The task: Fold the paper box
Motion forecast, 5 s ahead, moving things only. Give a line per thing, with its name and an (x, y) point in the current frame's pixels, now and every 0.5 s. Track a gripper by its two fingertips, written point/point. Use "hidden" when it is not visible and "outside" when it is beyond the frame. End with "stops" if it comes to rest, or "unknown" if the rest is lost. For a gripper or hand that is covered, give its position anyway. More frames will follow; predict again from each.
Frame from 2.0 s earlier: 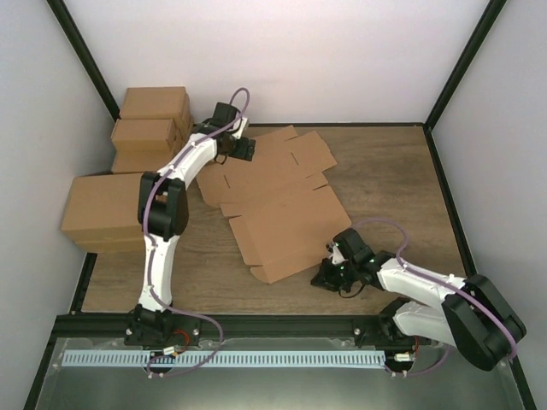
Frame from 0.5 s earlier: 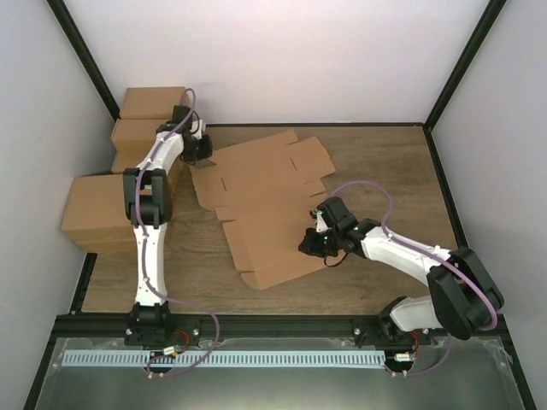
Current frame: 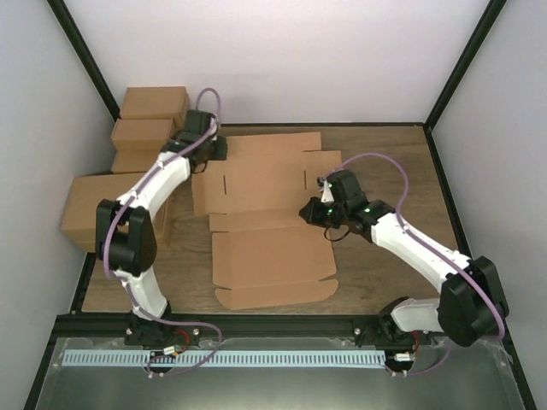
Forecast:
brown cardboard box blank: (268, 218) (281, 244) (288, 262) (289, 266) (291, 272) (289, 275) (289, 275) (289, 275) (289, 273) (289, 271) (283, 258)
robot's left gripper: (218, 145)/(218, 145) (236, 175)/(237, 175) (235, 188)/(236, 188) (233, 198)/(234, 198) (234, 202)/(236, 203) (227, 189)/(248, 199) (207, 204)/(230, 197) (218, 203)/(232, 198) (229, 197)/(229, 197) (232, 188)/(233, 188) (223, 185)/(224, 185)
robot's right gripper: (300, 212)/(303, 213) (307, 173)/(323, 189) (305, 150)/(320, 178) (305, 159)/(318, 191) (309, 183)/(315, 197) (311, 192)/(312, 194) (309, 196)/(313, 202) (303, 198)/(314, 205) (302, 193)/(314, 199) (297, 174)/(321, 194) (299, 167)/(317, 194)

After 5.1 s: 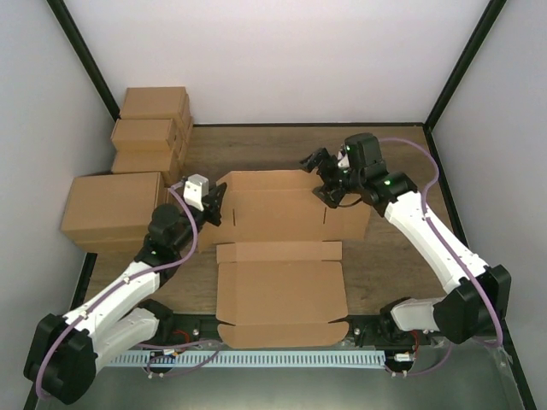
brown cardboard box blank: (281, 254) (284, 258) (290, 264) (293, 272) (296, 279) (300, 276) (312, 257) (314, 249) (301, 237) (292, 241) (287, 242)
robot's left gripper: (225, 183)/(225, 183) (233, 190)/(234, 191) (239, 199)/(240, 199) (243, 205)/(243, 205) (246, 212)/(247, 212) (245, 206)/(260, 226) (241, 143)/(272, 158) (259, 180)/(284, 192) (222, 147)/(251, 156) (234, 171)/(261, 185) (251, 188)/(273, 205)
robot's right gripper: (298, 163)/(315, 190) (297, 157)/(312, 186) (305, 174)/(317, 206) (308, 190)/(313, 206) (308, 195)/(311, 203) (311, 199)/(311, 200) (306, 188)/(307, 189) (305, 208)/(305, 209) (292, 194)/(293, 194) (286, 202)/(287, 203) (283, 201)/(283, 201)

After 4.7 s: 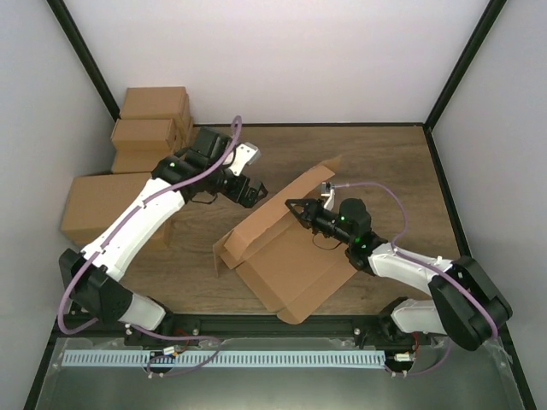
brown cardboard box blank: (289, 243) (286, 242) (286, 242) (286, 242) (286, 242) (286, 246) (286, 247) (287, 249) (291, 255) stops
robot's left gripper: (240, 177)/(265, 193) (256, 193)/(276, 211) (256, 199)/(275, 215) (254, 200)/(270, 215) (254, 202)/(270, 215) (254, 204)/(269, 217) (255, 205)/(269, 219) (256, 207)/(271, 221) (261, 212)/(274, 227) stops
robot's right gripper: (287, 202)/(287, 202) (280, 199)/(280, 199) (279, 199)/(280, 199) (281, 197)/(287, 201) (313, 182)/(331, 187) (314, 173)/(332, 175) (313, 173)/(327, 174) (313, 183)/(314, 183) (309, 194)/(311, 194) (315, 203)/(325, 204) (317, 205)/(329, 208)

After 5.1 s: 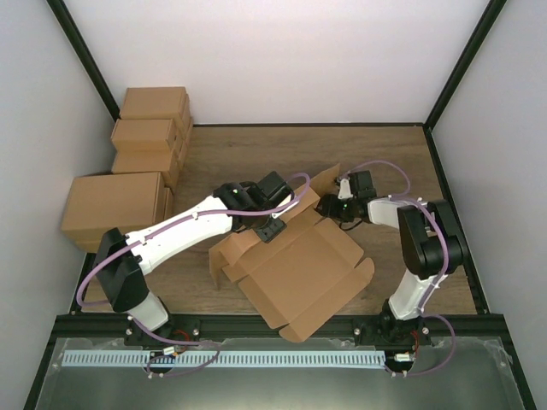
robot's left gripper: (263, 214)/(276, 230) (264, 214)/(276, 229) (264, 215)/(277, 230) (266, 216)/(278, 231) (265, 215)/(278, 230) (266, 215)/(278, 230) (266, 213)/(278, 228) (263, 210)/(275, 223) (259, 206)/(271, 219) (260, 206)/(273, 219) (265, 211)/(276, 225)
robot's right gripper: (316, 207)/(327, 211) (311, 210)/(317, 212) (310, 215)/(316, 217) (316, 207)/(323, 209) (328, 186)/(346, 182) (329, 189)/(341, 175) (327, 186)/(330, 181) (327, 183)/(328, 182) (325, 184)/(326, 183) (321, 202)/(322, 201) (318, 213)/(322, 210)

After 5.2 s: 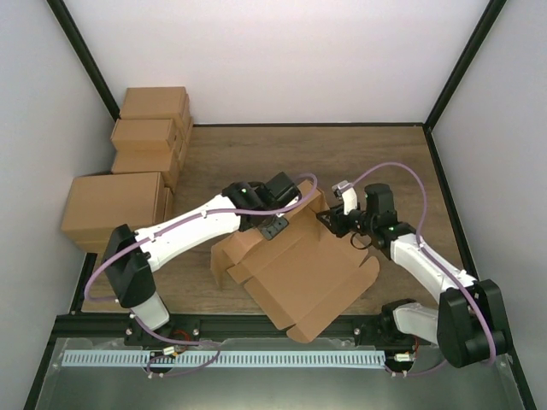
brown cardboard box blank: (293, 258) (297, 259) (302, 260) (305, 262) (305, 262) (305, 262) (305, 262) (305, 262) (306, 262) (306, 259) (299, 241)
robot's left gripper: (266, 213)/(278, 227) (271, 214)/(283, 229) (276, 216)/(287, 230) (278, 216)/(289, 230) (278, 216)/(290, 230) (278, 216)/(290, 230) (278, 215)/(289, 229) (278, 216)/(289, 229) (279, 216)/(290, 229) (281, 215)/(294, 229) (257, 185)/(286, 206)
robot's right gripper: (317, 215)/(322, 212) (311, 220)/(320, 212) (313, 218)/(321, 212) (307, 218)/(320, 210) (311, 219)/(325, 212) (315, 222)/(322, 219) (320, 218)/(334, 215) (325, 213)/(339, 209) (324, 204)/(329, 201) (326, 202)/(328, 201) (333, 193)/(334, 192)

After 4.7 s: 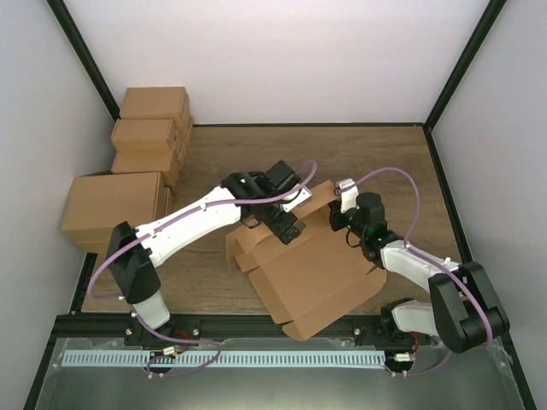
brown cardboard box blank: (305, 257) (294, 227) (285, 215) (275, 202) (272, 197) (278, 197) (283, 197) (286, 196) stops
robot's left gripper: (276, 210)/(298, 234) (225, 170)/(258, 184) (221, 207)/(244, 214) (237, 200)/(237, 201) (241, 193)/(241, 193) (250, 186)/(251, 186) (255, 187)/(257, 188) (256, 188)/(258, 188) (260, 178)/(274, 182) (238, 151)/(249, 149) (259, 158)/(267, 155)
robot's right gripper: (329, 199)/(331, 199) (341, 186)/(342, 186) (337, 178)/(338, 178) (326, 184)/(334, 188) (319, 216)/(334, 219) (321, 204)/(341, 204) (331, 168)/(353, 170) (342, 153)/(355, 159) (340, 153)/(349, 157) (339, 156)/(349, 160) (336, 156)/(347, 160)

